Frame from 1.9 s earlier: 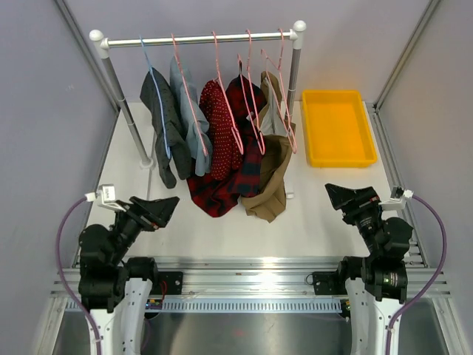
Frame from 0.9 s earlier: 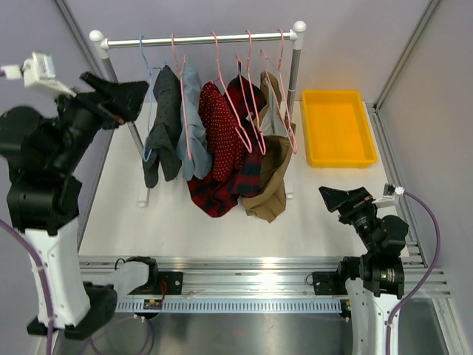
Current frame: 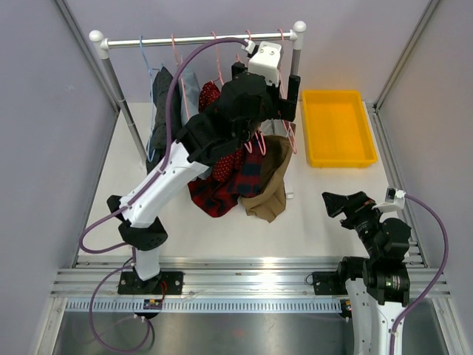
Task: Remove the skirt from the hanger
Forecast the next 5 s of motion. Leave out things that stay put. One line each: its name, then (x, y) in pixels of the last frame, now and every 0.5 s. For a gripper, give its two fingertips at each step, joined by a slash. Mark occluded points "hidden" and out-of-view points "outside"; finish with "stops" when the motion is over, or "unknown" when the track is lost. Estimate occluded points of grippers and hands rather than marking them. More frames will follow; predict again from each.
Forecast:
tan pleated skirt: (269, 159) (269, 159) (269, 159) (268, 159) (268, 159) (265, 161) (261, 166) (254, 193) (259, 190) (247, 211) (268, 227)
pink wire hanger: (280, 96) (280, 96) (278, 97) (276, 95) (275, 90) (266, 89) (263, 91) (267, 105) (266, 113) (247, 130) (231, 189)
pink wire hanger: (228, 101) (228, 101) (228, 101) (227, 101) (225, 101) (221, 101) stops
robot's left gripper: (260, 87)/(294, 95) (272, 96)/(295, 100) (280, 94)/(280, 94) (278, 94)/(278, 94) (278, 90)/(278, 90) (268, 87)/(268, 87) (262, 90)/(262, 90) (272, 103)/(272, 103) (263, 106)/(263, 106) (250, 79)/(250, 79) (236, 155)/(236, 155)
robot's right gripper: (325, 193)/(341, 201) (324, 194)/(340, 202) (320, 189)/(338, 197) (329, 137)/(350, 141) (295, 127)/(324, 127) (252, 177)/(281, 169) (251, 167)/(251, 167) (252, 188)/(252, 188) (248, 205)/(248, 205) (228, 249)/(228, 249) (284, 203)/(284, 203)

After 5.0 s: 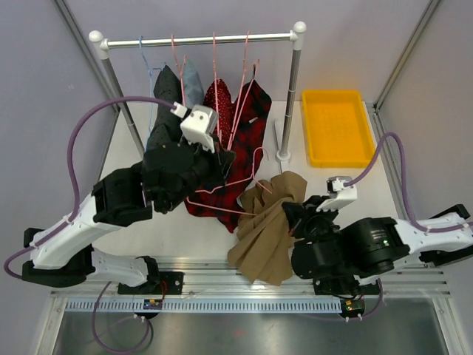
tan pleated skirt: (269, 228) (268, 231) (269, 233) (269, 233) (269, 233) (271, 233) (277, 234) (279, 237) stops
red and black plaid skirt: (234, 158) (234, 158) (234, 156) (236, 152) (237, 151) (235, 151) (242, 152) (240, 155) (232, 162) stops
pink wire hanger: (231, 192) (233, 208) (236, 209) (241, 209) (245, 209) (249, 213) (256, 214) (254, 237) (255, 246) (249, 262) (248, 264)
robot's left gripper: (236, 155)/(236, 155) (239, 195)/(253, 204) (225, 204)/(239, 211) (237, 205)/(243, 209) (245, 208)/(247, 209) (250, 210)/(250, 210) (252, 198)/(252, 198) (252, 228)/(252, 228) (257, 297)/(257, 297) (217, 267)/(238, 283) (210, 252)/(231, 257)
robot's right gripper: (284, 203)/(284, 203) (271, 229)/(271, 229) (284, 226)/(284, 226) (278, 228)/(278, 228) (278, 228)/(278, 228) (280, 226)/(280, 226) (289, 219)/(289, 219) (300, 216)/(300, 216) (305, 215)/(305, 215) (296, 217)/(296, 217) (289, 218)/(289, 218)

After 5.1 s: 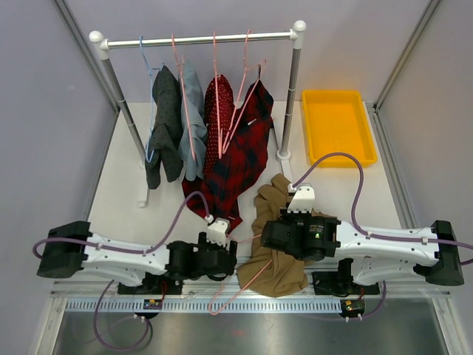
tan pleated skirt: (281, 237) (281, 237) (284, 235) (288, 235) (311, 183) (342, 116) (339, 121) (341, 122) stops
pink wire hanger: (248, 265) (250, 264) (245, 263) (247, 230) (242, 183) (240, 130) (254, 101) (267, 86) (274, 87) (279, 94) (278, 99)
pink wire hanger: (244, 95) (245, 95) (245, 95) (245, 95) (245, 95) (245, 95) (248, 94) stops
pink wire hanger: (218, 100) (219, 100) (219, 100) (219, 100) (219, 100) (220, 100) (225, 98) (230, 96) (228, 96) (223, 98) (217, 100)
robot's left gripper: (216, 254)/(235, 260) (241, 258)/(241, 258) (244, 253)/(244, 253) (242, 227)/(242, 227) (233, 172)/(233, 172) (232, 127)/(232, 127) (254, 97)/(254, 97) (271, 72)/(271, 72) (288, 104)/(288, 104) (283, 108)/(283, 108) (271, 100)/(271, 100)
robot's right gripper: (289, 218)/(289, 218) (292, 217)/(292, 217) (283, 207)/(283, 207) (307, 207)/(307, 207) (349, 110)/(349, 110) (376, 41)/(376, 41) (320, 135)/(341, 146) (311, 141)/(331, 151) (308, 145)/(328, 155) (311, 146)/(332, 156) (312, 148)/(332, 158)

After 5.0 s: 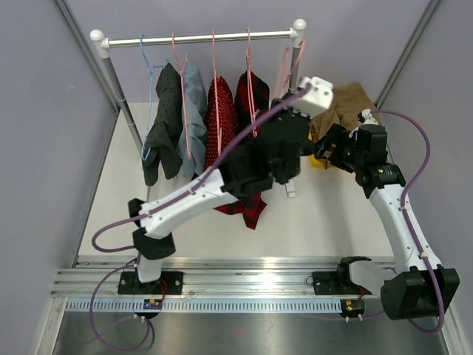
red and black plaid skirt: (236, 157) (236, 157) (236, 157) (236, 157) (236, 157) (236, 157) (238, 165) (246, 181) (251, 167) (244, 158) (241, 162)
pink wire hanger: (285, 100) (258, 95) (273, 93) (278, 92) (281, 92) (282, 92) (283, 91) (282, 87) (287, 83) stops
pink wire hanger: (251, 93) (248, 93) (249, 93) (250, 93) (250, 93) (248, 92) (249, 91) (254, 88) (248, 82) (238, 84) (233, 88)
robot's left gripper: (275, 101)/(275, 101) (270, 87)/(270, 87) (280, 78)/(280, 78) (270, 95)/(301, 100) (232, 84)/(266, 87) (244, 96)/(254, 97) (246, 91)/(247, 91) (245, 90)/(245, 90) (240, 84)/(240, 84) (237, 86)/(237, 86) (233, 94)/(233, 94)
robot's right gripper: (312, 148)/(332, 157) (311, 153)/(332, 163) (311, 157)/(331, 166) (311, 158)/(331, 167) (312, 162)/(333, 171) (312, 166)/(333, 175) (309, 151)/(330, 159) (283, 141)/(306, 136) (241, 195)/(269, 181) (238, 177)/(244, 175) (241, 177)/(241, 177)

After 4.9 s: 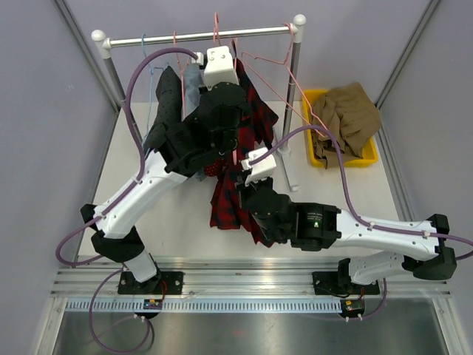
red and black plaid skirt: (242, 157) (237, 180) (227, 181) (248, 176) (262, 168) (266, 174) (270, 184) (274, 186) (274, 186) (285, 186) (351, 130)
pink wire hanger: (231, 89) (242, 87) (241, 96) (226, 142) (225, 183) (214, 201) (226, 159) (239, 83) (255, 78) (263, 85) (260, 87)
pink wire hanger: (212, 97) (201, 95) (192, 95) (204, 96) (200, 96) (206, 96) (203, 97) (205, 96) (208, 95) (204, 96) (204, 96)
robot's left gripper: (231, 90)/(231, 90) (245, 86)/(245, 86) (247, 94)/(247, 94) (230, 140)/(230, 140) (232, 174)/(232, 174) (219, 211)/(219, 211) (233, 159)/(233, 159) (245, 81)/(245, 81) (261, 80)/(261, 80) (236, 99)/(262, 94) (191, 133)/(218, 136)
robot's right gripper: (239, 174)/(239, 174) (239, 197)/(239, 197) (244, 209)/(244, 209) (272, 162)/(272, 162) (279, 124)/(279, 124) (282, 128)/(282, 128) (307, 172)/(307, 172) (324, 186)/(324, 186) (323, 188)/(323, 188) (329, 162)/(329, 162) (377, 55)/(377, 55)

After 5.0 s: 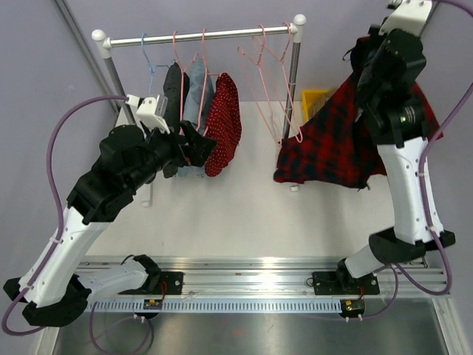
red and black plaid skirt: (355, 127) (340, 120) (326, 117) (326, 121) stops
red polka-dot skirt: (222, 124) (218, 126) (222, 126) (220, 120) (220, 110) (221, 102) (207, 105) (203, 108) (201, 110) (200, 115) (204, 150)
pink wire hanger: (204, 96) (202, 96) (206, 96) (205, 93) (201, 85) (206, 79) (182, 88) (176, 93) (174, 96) (178, 99) (190, 100)
robot's left gripper: (189, 138)/(216, 141) (181, 148)/(209, 152) (187, 111)/(219, 113) (213, 98)/(217, 98) (205, 88)/(205, 88) (212, 83)/(212, 83) (187, 92)/(187, 92) (182, 100)/(182, 100) (180, 102)/(180, 102) (184, 105)/(184, 105) (195, 104)/(195, 104)
robot's right gripper: (388, 38)/(388, 38) (345, 52)/(355, 54) (323, 130)/(348, 140) (327, 149)/(353, 159) (312, 147)/(335, 151) (236, 139)/(261, 120) (196, 157)/(222, 137) (188, 155)/(213, 136) (194, 149)/(199, 146) (199, 164)/(199, 164) (213, 248)/(213, 248)

